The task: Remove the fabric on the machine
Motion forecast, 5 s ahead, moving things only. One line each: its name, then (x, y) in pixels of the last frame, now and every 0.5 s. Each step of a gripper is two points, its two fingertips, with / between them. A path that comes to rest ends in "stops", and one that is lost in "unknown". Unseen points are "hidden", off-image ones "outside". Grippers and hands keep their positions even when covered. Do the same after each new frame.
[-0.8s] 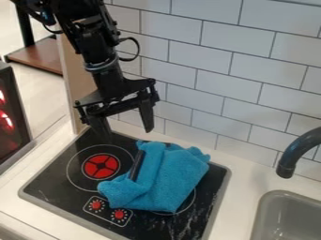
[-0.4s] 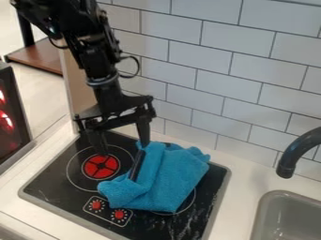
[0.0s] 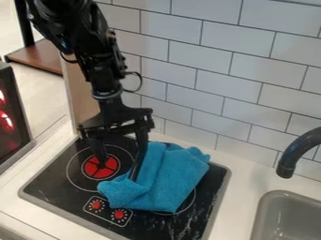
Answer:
blue cloth: (159, 178) (159, 178) (159, 178) (159, 179) (159, 181) (161, 182) (171, 191) (178, 200) (181, 206) stops
black robot gripper: (103, 164)/(143, 155) (112, 168)/(152, 162) (118, 171)/(157, 166) (128, 175)/(152, 174) (135, 181)/(145, 179) (145, 176)/(156, 175) (177, 201)/(188, 201) (197, 233)/(210, 233) (198, 238)/(211, 238) (180, 238)/(225, 238) (174, 238)/(232, 238)

